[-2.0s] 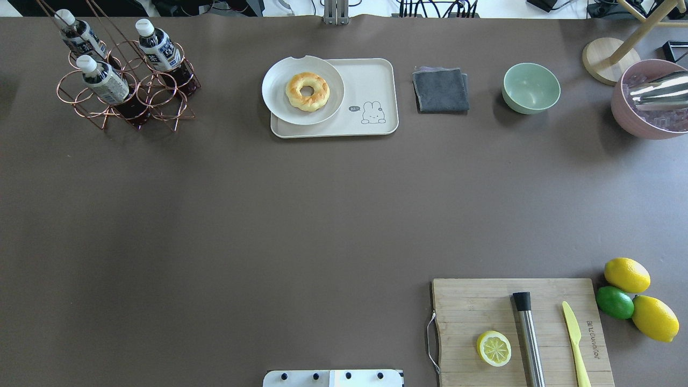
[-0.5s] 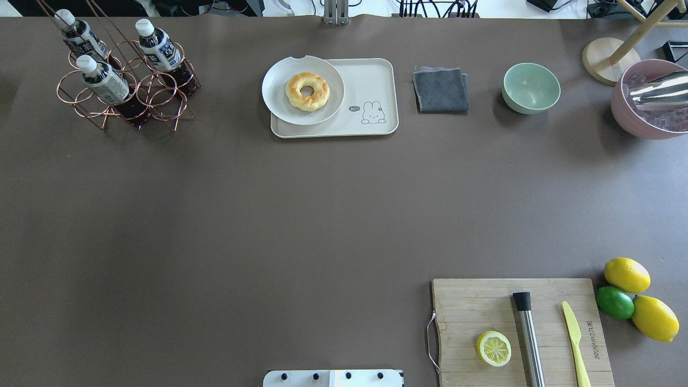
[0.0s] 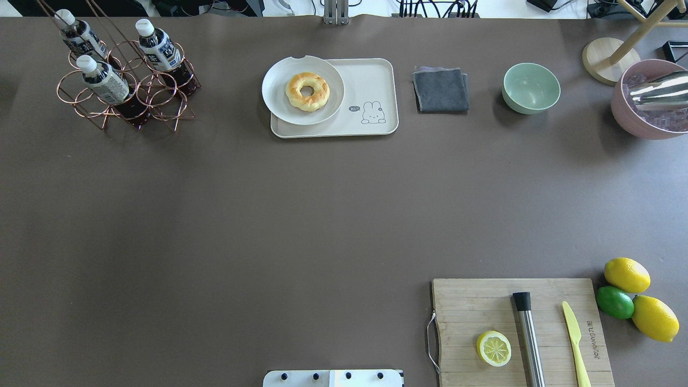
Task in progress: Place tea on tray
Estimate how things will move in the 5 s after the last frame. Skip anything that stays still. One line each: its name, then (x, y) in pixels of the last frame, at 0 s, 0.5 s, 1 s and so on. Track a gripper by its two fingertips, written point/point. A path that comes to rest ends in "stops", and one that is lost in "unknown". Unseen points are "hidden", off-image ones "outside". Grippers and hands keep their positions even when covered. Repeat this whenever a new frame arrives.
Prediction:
robot's left gripper: outside outside outside outside outside outside outside outside outside/(46, 65) (52, 49)/(99, 50) (50, 49)/(97, 53)

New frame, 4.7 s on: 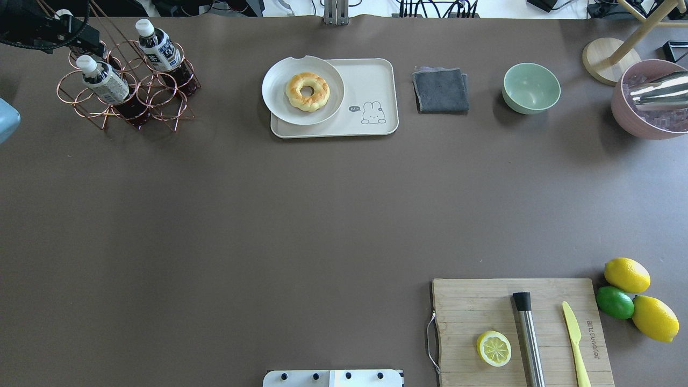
tea bottle with white cap: (116, 95) (116, 95) (116, 95) (116, 95) (116, 95) (114, 92) (111, 85) (104, 75) (90, 60) (95, 70) (106, 90)
robot's left gripper: (52, 48)/(99, 51) (49, 51)/(95, 55) (52, 54)/(97, 58) (62, 58)/(103, 62) (71, 59)/(103, 62) (76, 60)/(100, 62) (80, 60)/(95, 61) (67, 40)/(83, 42) (47, 17)/(64, 18) outside outside/(19, 18)

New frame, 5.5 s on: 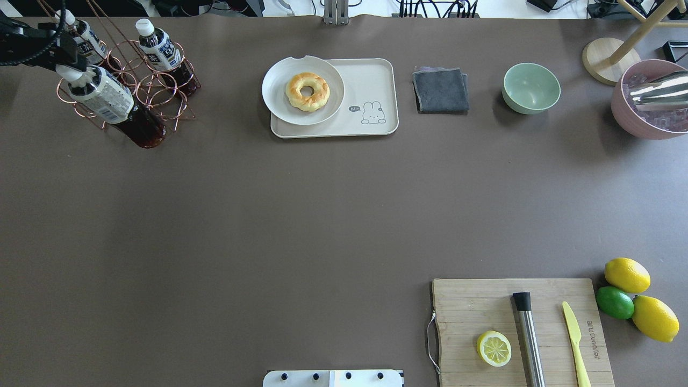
tea bottle with white cap: (117, 109) (192, 129) (262, 152) (312, 176) (330, 197) (331, 208) (332, 213) stops
robot's left gripper: (61, 64)/(80, 63) (143, 86)/(163, 85) (233, 113)/(253, 112) (297, 142)/(316, 141) (316, 170)/(335, 170) (320, 180)/(338, 181) (322, 192)/(340, 193) (325, 192)/(342, 193) (320, 191)/(349, 193) (307, 183)/(359, 185) (273, 136)/(325, 140)

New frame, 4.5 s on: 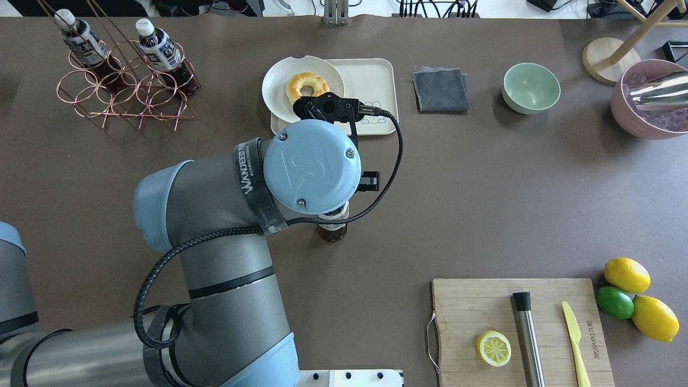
robot's left gripper: (307, 181)/(358, 184) (269, 132)/(321, 137) (200, 109)/(250, 111) (151, 88)/(201, 87) (67, 94)/(118, 94) outside/(19, 85) outside outside outside outside outside
robot's right gripper: outside outside outside outside outside outside (609, 76)/(650, 75) (522, 71)/(565, 73) (440, 102)/(488, 105) (380, 144)/(432, 147) (358, 161)/(410, 164)

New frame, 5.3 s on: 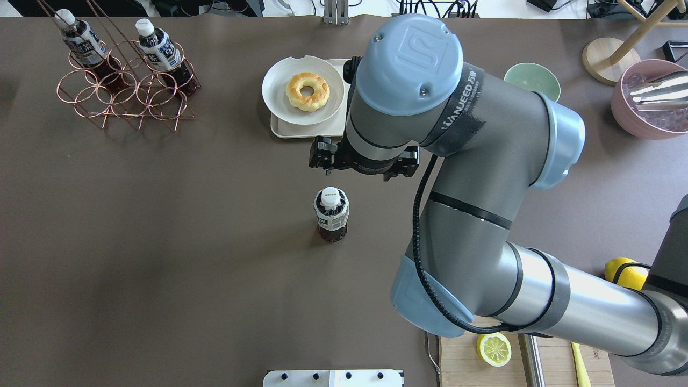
tea bottle with white cap: (332, 215) (332, 215) (332, 215) (332, 215) (332, 215) (332, 215) (332, 211) (334, 191) (345, 148) (367, 97) (372, 77)
robot's right gripper: (332, 169)/(385, 174) (313, 182)/(364, 184) (316, 192)/(359, 193) (315, 196)/(357, 197) (316, 196)/(356, 197) (319, 200)/(351, 200) (323, 199)/(343, 199) (323, 178)/(342, 178) (339, 126)/(358, 127) (366, 56)/(385, 56) (376, 29)/(393, 29)

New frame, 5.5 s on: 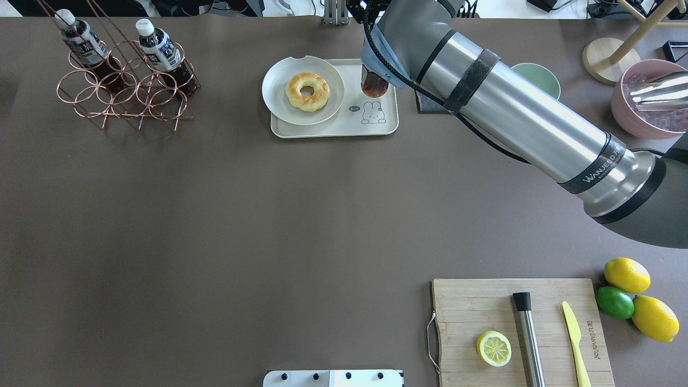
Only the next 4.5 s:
robot's right gripper: (372, 32)/(388, 31) (373, 43)/(388, 42) (373, 45)/(389, 44) (360, 35)/(404, 34) (366, 24)/(416, 25) (449, 60)/(501, 59) (562, 93)/(612, 82) (682, 113)/outside outside outside

